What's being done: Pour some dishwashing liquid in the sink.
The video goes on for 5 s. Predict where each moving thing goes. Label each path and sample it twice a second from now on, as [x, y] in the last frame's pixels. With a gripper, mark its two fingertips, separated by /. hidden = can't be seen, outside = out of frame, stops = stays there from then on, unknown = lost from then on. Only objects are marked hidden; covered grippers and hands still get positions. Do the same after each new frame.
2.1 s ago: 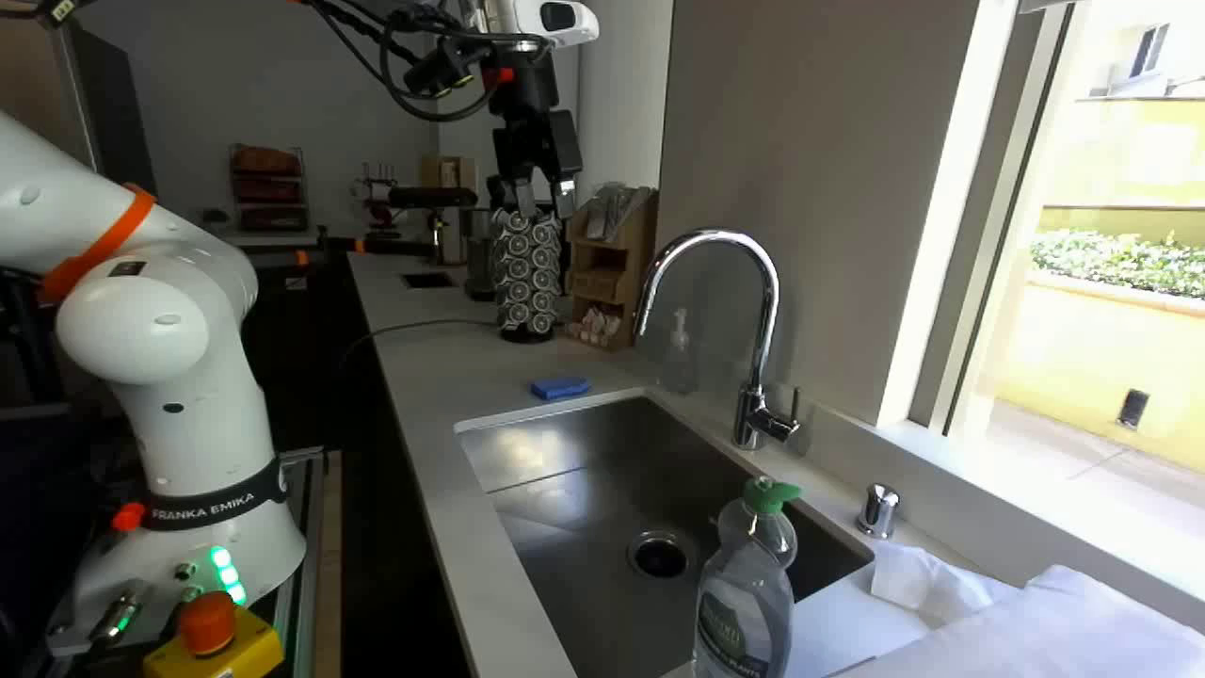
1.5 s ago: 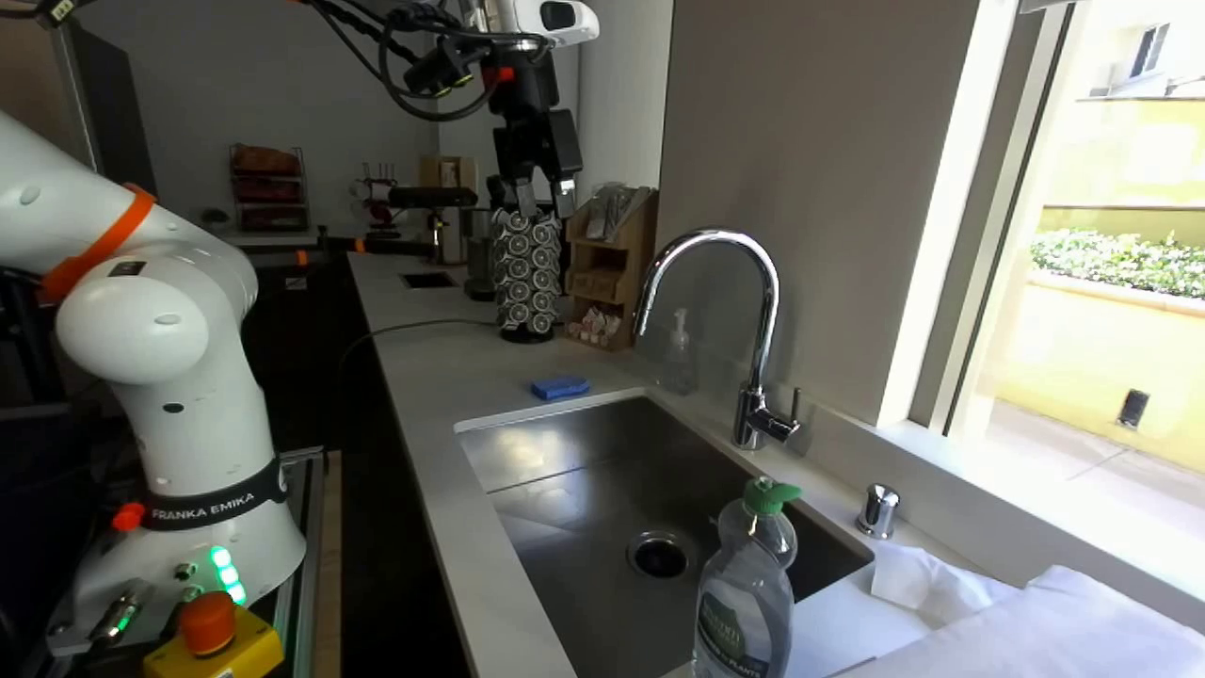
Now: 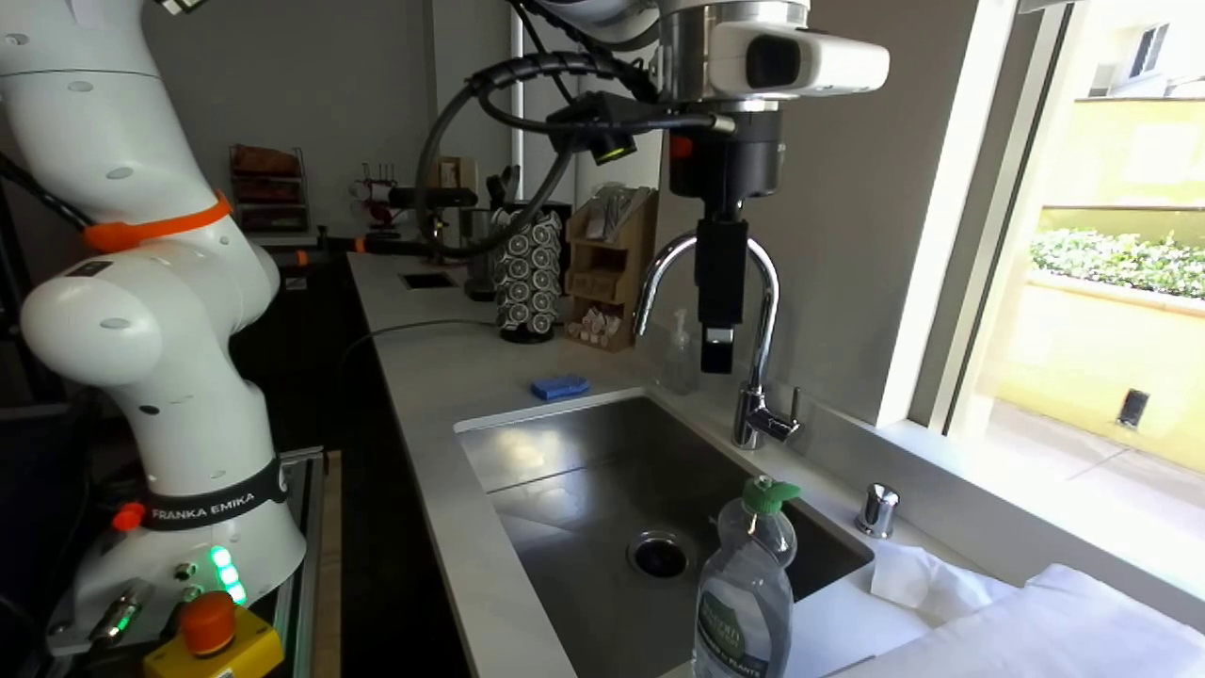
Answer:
gripper: [717, 373]/[715, 329] [723, 381]/[722, 337] [727, 453]/[736, 396] [769, 489]/[779, 424] [793, 537]/[806, 463] [819, 585]/[835, 503] [805, 600]/[828, 524] [780, 608]/[809, 536] [770, 610]/[806, 541] [761, 611]/[804, 547] [758, 603]/[806, 544]

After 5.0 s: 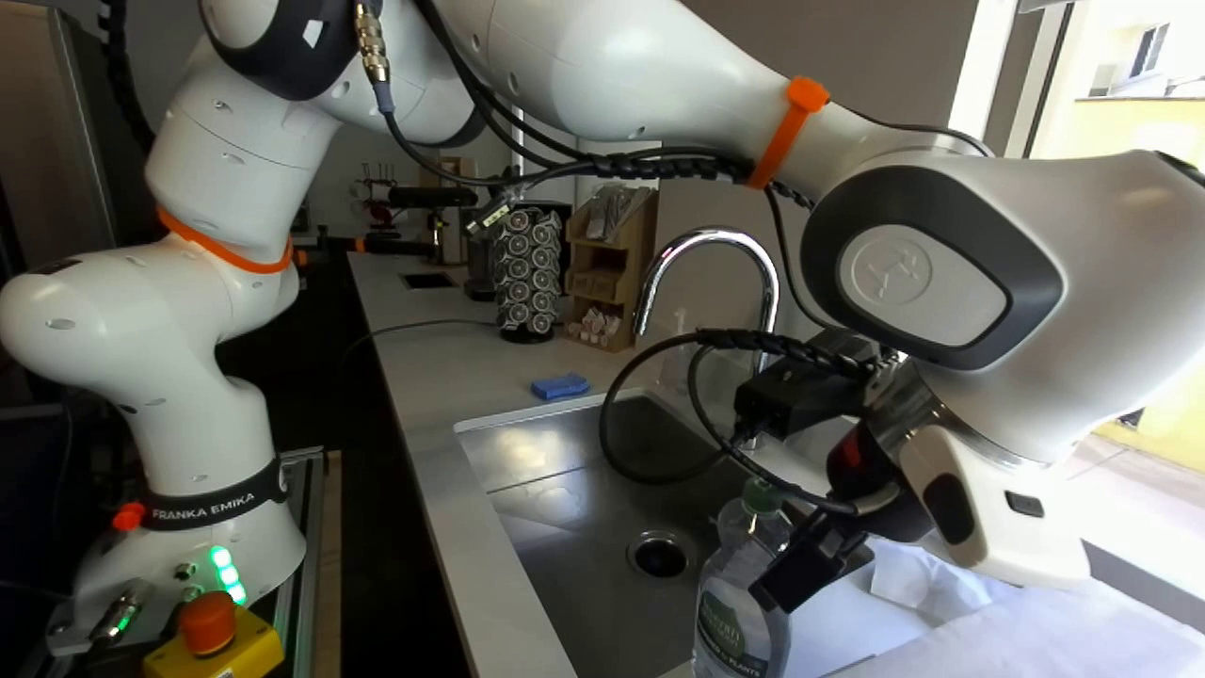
clear dish soap bottle with green cap: [746, 608] [744, 608] [744, 608] [746, 604] [748, 595] [769, 552] [789, 511] [803, 486] [814, 456] [821, 439] [825, 435]
gripper: [758, 603]/[806, 544] [742, 598]/[791, 542] [729, 603]/[777, 552] [732, 598]/[763, 565] [734, 591]/[763, 559] [753, 540]/[774, 511] [780, 500]/[790, 474] [783, 472]/[788, 447] [788, 441]/[790, 417] [790, 417]/[791, 394] [795, 420]/[793, 399]

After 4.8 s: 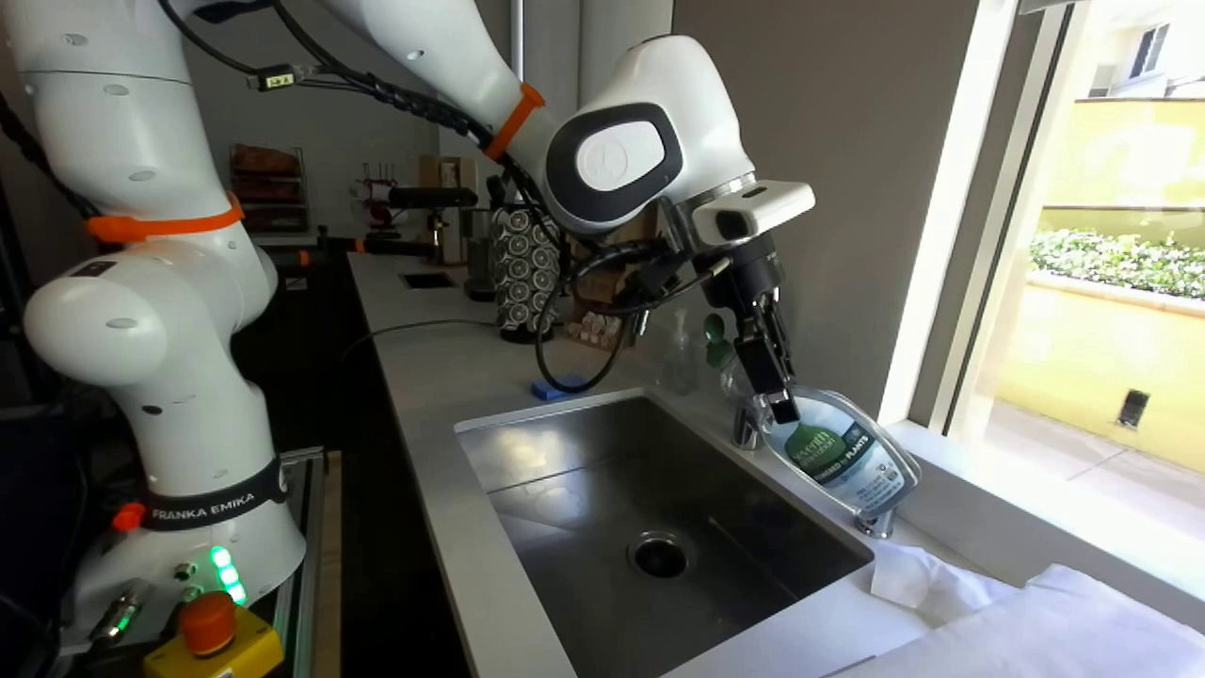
clear dish soap bottle with green cap: [819, 437] [835, 433] [842, 419] [846, 401] [849, 386] [854, 373] [858, 360] [861, 344] [866, 330] stops
gripper: [790, 419]/[791, 396] [804, 416]/[800, 398] [813, 403]/[808, 387] [815, 386]/[809, 373] [814, 374]/[807, 363] [818, 363]/[811, 353] [822, 353]/[813, 345] [828, 338]/[819, 330] [833, 328]/[824, 321] stops

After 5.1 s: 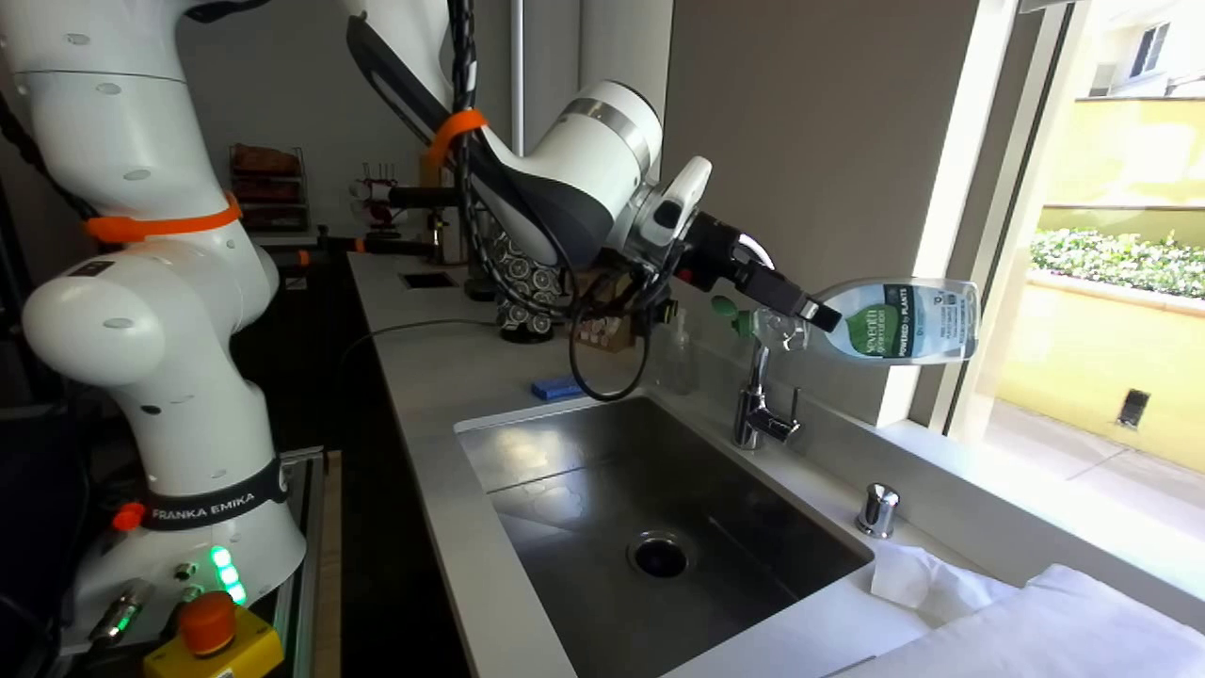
clear dish soap bottle with green cap: [870, 322] [873, 317] [876, 313] [871, 321] [867, 330] [863, 343] [857, 368] [844, 403] [822, 431] [803, 428] [785, 421]
gripper: [836, 321]/[827, 315] [842, 312]/[832, 307] [841, 313]/[832, 307] [840, 321]/[831, 314] [838, 328]/[829, 321] [828, 343]/[821, 334] [822, 364]/[817, 352] [811, 392]/[807, 376] [789, 423]/[789, 403] [769, 427]/[772, 404] [754, 410]/[761, 388]

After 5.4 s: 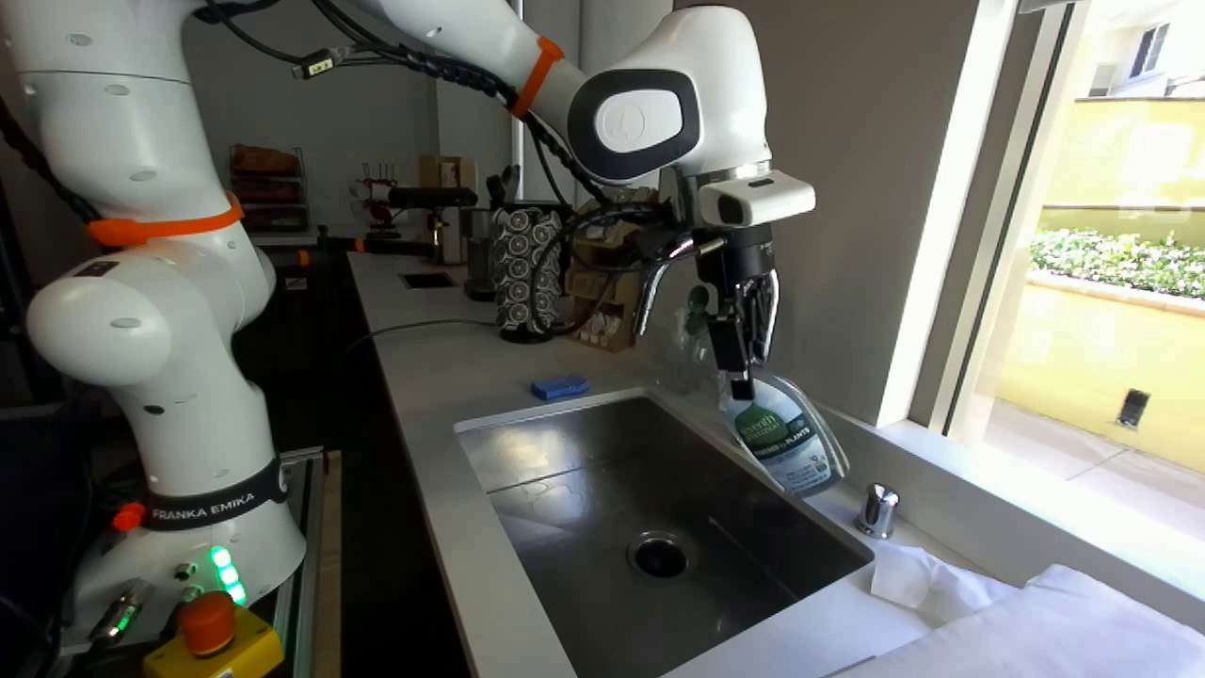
clear dish soap bottle with green cap: [770, 414] [762, 421] [757, 428] [759, 440] [766, 463] [772, 483] [777, 499] [779, 514] [780, 541] [780, 562] [785, 574]
gripper: [746, 399]/[755, 378] [737, 400]/[750, 376] [731, 413]/[748, 388] [734, 424]/[756, 399] [732, 431]/[763, 409] [738, 448]/[774, 428] [752, 468]/[790, 448] [759, 483]/[799, 462] [754, 513]/[798, 493] [751, 531]/[798, 512] [756, 545]/[805, 529]

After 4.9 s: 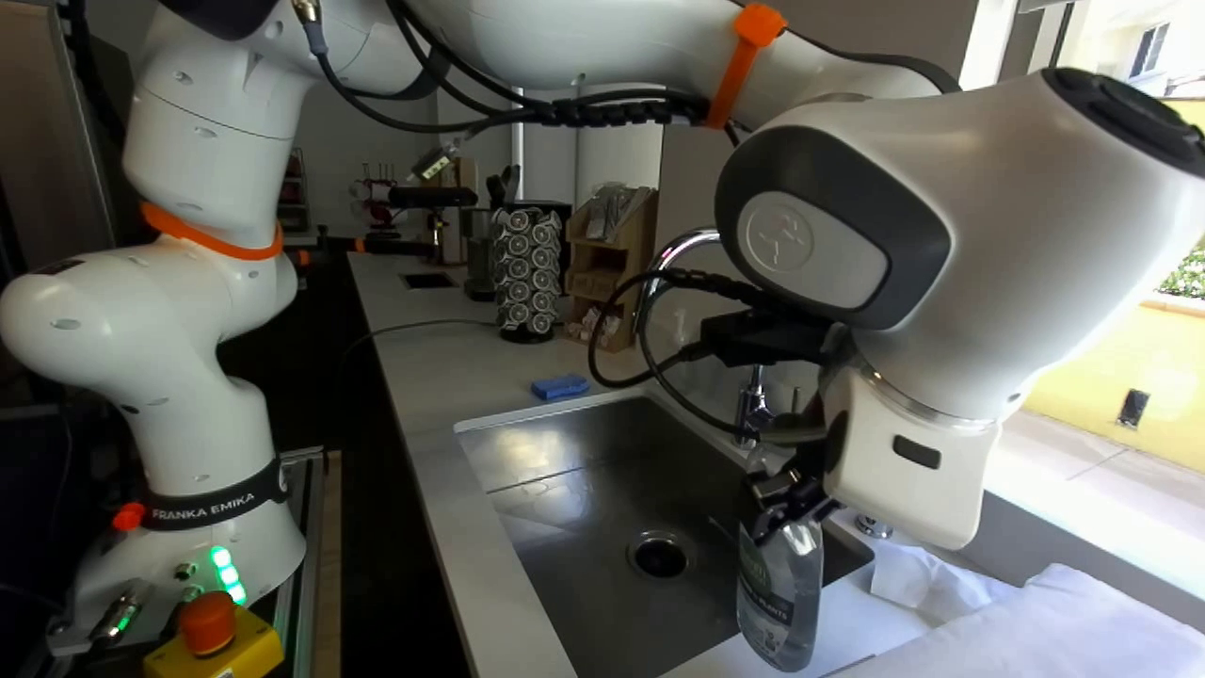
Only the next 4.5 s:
clear dish soap bottle with green cap: [780, 573] [799, 577] [818, 582] [829, 587] [818, 592] [805, 599] [801, 604] stops
gripper: [753, 540]/[802, 522] [764, 547]/[816, 534] [800, 558]/[857, 547] [799, 555]/[858, 551] [790, 557]/[849, 558] [781, 563]/[838, 566] [777, 566]/[834, 570] [781, 570]/[839, 574] [776, 569]/[846, 573] [766, 564]/[866, 570]

